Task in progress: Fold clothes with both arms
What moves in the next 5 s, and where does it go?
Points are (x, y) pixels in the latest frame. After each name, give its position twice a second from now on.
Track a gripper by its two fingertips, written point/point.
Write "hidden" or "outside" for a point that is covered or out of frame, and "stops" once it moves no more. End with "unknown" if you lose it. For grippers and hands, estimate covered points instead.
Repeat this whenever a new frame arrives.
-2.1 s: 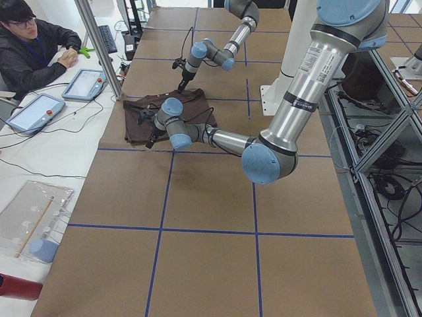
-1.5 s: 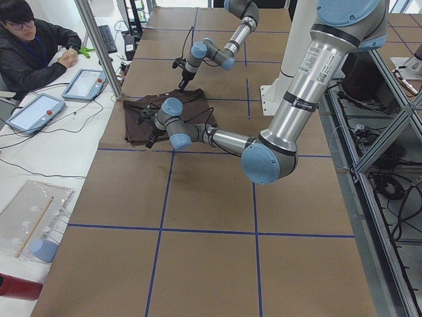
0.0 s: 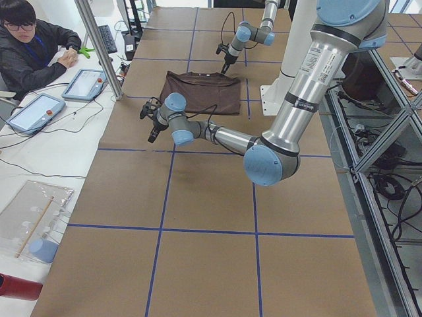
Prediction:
robot's left gripper: (150, 140)/(157, 127) (151, 140)/(158, 126) (152, 139)/(159, 126) (153, 140)/(160, 127) (153, 142)/(160, 128) (154, 142)/(160, 129) (154, 142)/(160, 128) (154, 142)/(160, 128) (162, 131)/(168, 117) (202, 115)/(204, 100) (228, 113)/(226, 103)
robot's right gripper: (221, 77)/(221, 77) (222, 76)/(223, 72) (232, 83)/(232, 74) (236, 86)/(234, 79) (234, 83)/(234, 83) (233, 81)/(233, 81) (238, 79)/(238, 79) (241, 79)/(241, 76) (236, 73)/(237, 68) (230, 63)/(231, 59) (228, 60)/(229, 57)

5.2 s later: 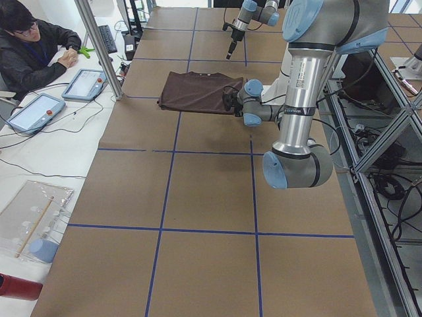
robot's left gripper: (233, 113)/(231, 105) (239, 114)/(237, 106) (240, 113)/(238, 107) (239, 113)/(237, 108) (239, 112)/(237, 108) (238, 108)/(238, 108) (238, 105)/(238, 105) (238, 103)/(238, 103) stops
robot's right gripper: (227, 60)/(229, 57) (227, 60)/(229, 57) (227, 60)/(228, 57) (227, 60)/(228, 57) (227, 60)/(228, 57) (225, 61)/(228, 58) (222, 70)/(227, 67) (224, 77)/(229, 73) (226, 81)/(231, 76) (229, 82)/(234, 77) (231, 82)/(235, 78)

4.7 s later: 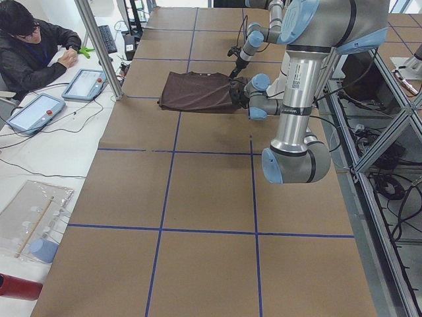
dark brown shirt: (202, 93) (202, 93) (202, 93) (202, 93) (202, 93) (202, 93) (210, 92) (217, 91) (221, 91) (218, 92) (215, 94)
robot's left gripper: (238, 102)/(238, 102) (238, 102)/(238, 102) (239, 102)/(239, 102) (239, 102)/(238, 102) (239, 102)/(238, 102) (239, 101)/(239, 101) (240, 93)/(240, 93) (248, 77)/(248, 76) (251, 76)/(251, 76) (235, 79)/(235, 79) (218, 84)/(218, 84)
robot's right gripper: (230, 82)/(235, 77) (231, 83)/(235, 78) (231, 83)/(235, 78) (232, 83)/(236, 79) (233, 82)/(234, 81) (233, 81)/(234, 81) (234, 77)/(234, 77) (245, 63)/(245, 63) (245, 62)/(245, 62) (232, 64)/(232, 64) (219, 70)/(219, 70)

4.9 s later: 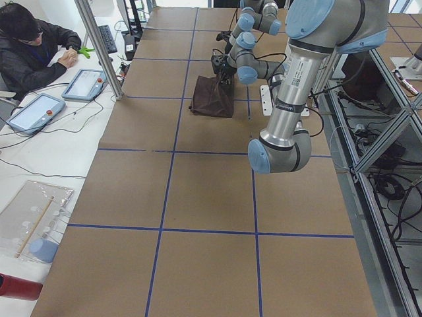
robot's left gripper: (220, 83)/(220, 83) (205, 93)/(205, 92) (196, 99)/(196, 98) (191, 103)/(191, 103) (188, 106)/(189, 102) (185, 112)/(187, 100) stops
robot's right gripper: (221, 69)/(221, 69) (212, 74)/(212, 74) (208, 76)/(208, 76) (207, 77)/(207, 77) (203, 79)/(207, 75) (204, 82)/(209, 75) (212, 89)/(215, 80) (210, 89)/(212, 79) (198, 83)/(200, 72) (185, 74)/(187, 63) (195, 77)/(198, 68)

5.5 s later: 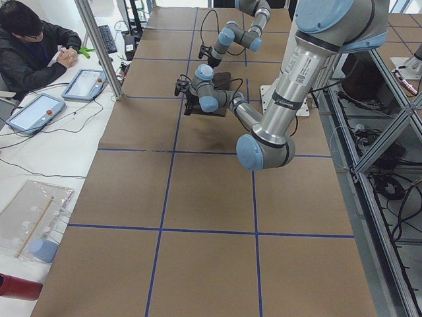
robot's left gripper: (185, 114)/(188, 101) (185, 114)/(188, 101) (185, 114)/(188, 101) (186, 115)/(188, 102) (186, 115)/(189, 102) (187, 115)/(189, 102) (187, 116)/(189, 103) (187, 116)/(189, 103) (189, 112)/(191, 98) (190, 108)/(188, 96) (189, 105)/(188, 100)
robot's right gripper: (205, 81)/(207, 71) (206, 82)/(208, 75) (207, 82)/(208, 75) (208, 81)/(208, 75) (206, 77)/(206, 77) (197, 73)/(197, 73) (192, 73)/(193, 73) (188, 72)/(189, 70) (185, 65)/(188, 58) (186, 62)/(190, 54) (187, 62)/(191, 53)

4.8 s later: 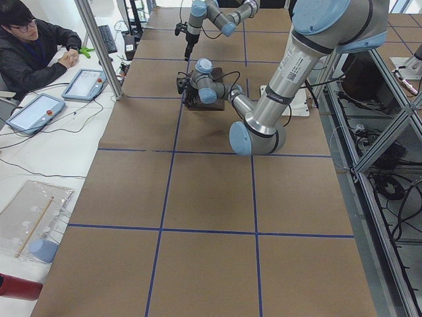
dark brown shirt: (204, 89) (204, 89) (202, 91) (200, 93) stops
robot's left gripper: (189, 105)/(188, 99) (189, 103)/(189, 102) (181, 107)/(181, 107) (174, 113)/(175, 107) (172, 118)/(177, 106) (176, 131)/(185, 119) (185, 162)/(193, 146) (187, 214)/(195, 194) (201, 230)/(204, 206) (199, 229)/(202, 205) (194, 229)/(199, 205)
robot's right gripper: (187, 62)/(190, 54) (187, 62)/(191, 54) (188, 62)/(191, 54) (188, 62)/(191, 54) (192, 54)/(194, 46) (196, 28)/(195, 20) (208, 10)/(208, 3) (213, 6)/outside stops

